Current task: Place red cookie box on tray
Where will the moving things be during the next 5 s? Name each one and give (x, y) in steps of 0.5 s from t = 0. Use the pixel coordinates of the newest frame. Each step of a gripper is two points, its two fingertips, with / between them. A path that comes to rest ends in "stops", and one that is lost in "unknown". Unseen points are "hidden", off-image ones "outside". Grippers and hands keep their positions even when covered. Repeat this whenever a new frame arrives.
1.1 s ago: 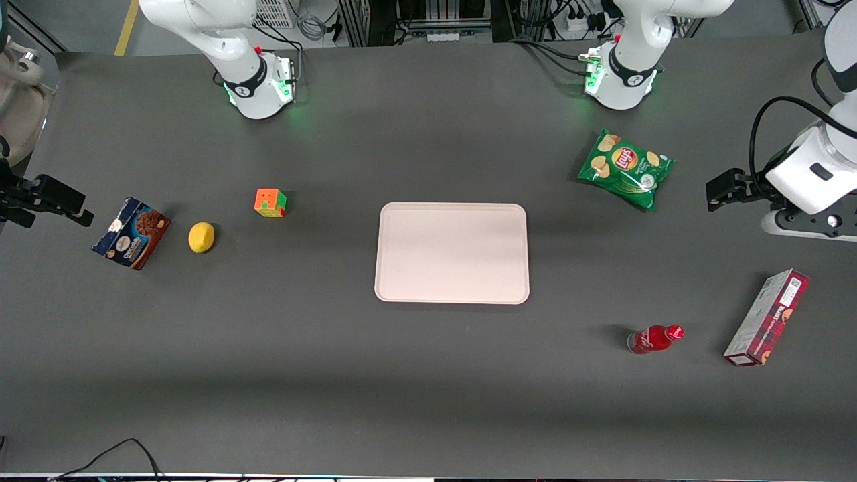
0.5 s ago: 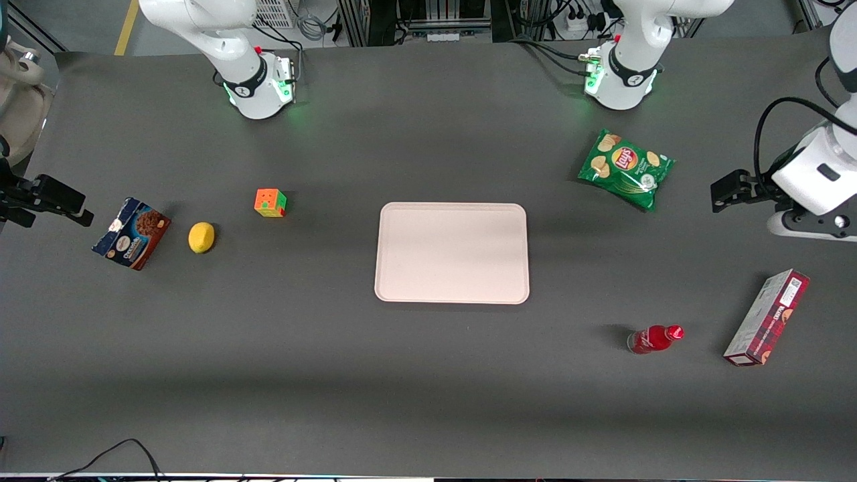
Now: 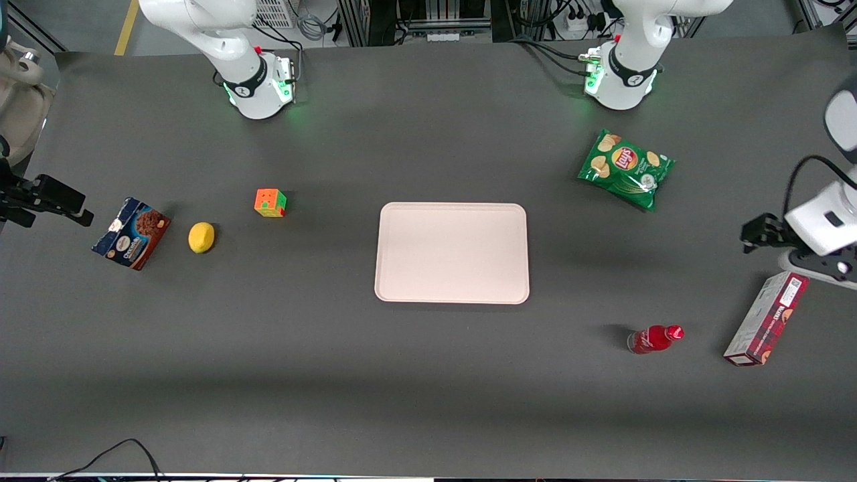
red cookie box: (767, 317) (767, 317) (767, 317) (767, 317) (767, 317) (766, 315) (764, 313) (755, 298) (732, 259) (614, 230) (541, 230)
gripper: (747, 250)/(804, 265) (763, 273)/(809, 295) (757, 284)/(799, 307) (752, 296)/(792, 319) (750, 307)/(789, 330) (747, 313)/(777, 331) (753, 319)/(767, 327) (751, 298)/(764, 305) (719, 264)/(733, 270) (588, 234)/(603, 236) (535, 241)/(548, 241)

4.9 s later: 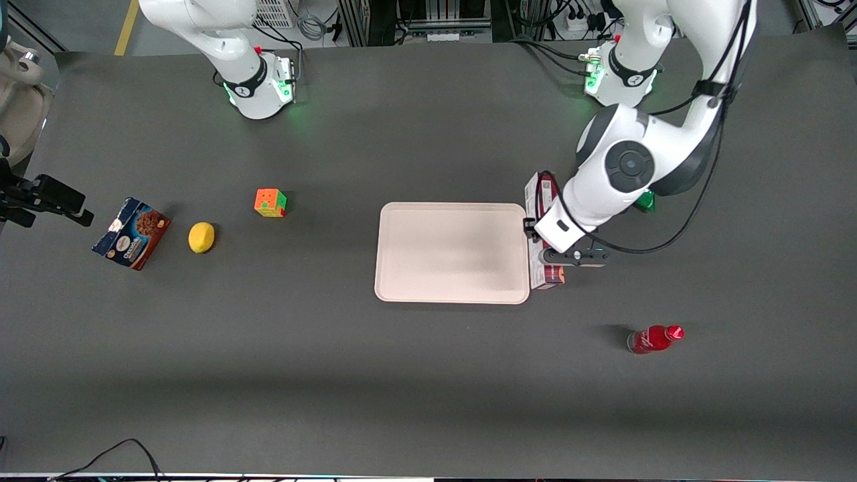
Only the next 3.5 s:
red cookie box: (544, 230) (519, 232) (510, 237) (510, 240) stops
gripper: (535, 238)/(548, 239) (511, 239)/(524, 239) (501, 243)/(513, 243) (500, 246)/(512, 246) (500, 254)/(523, 253) (500, 257)/(536, 255) (572, 268)/(614, 270) (682, 249)/(732, 254)

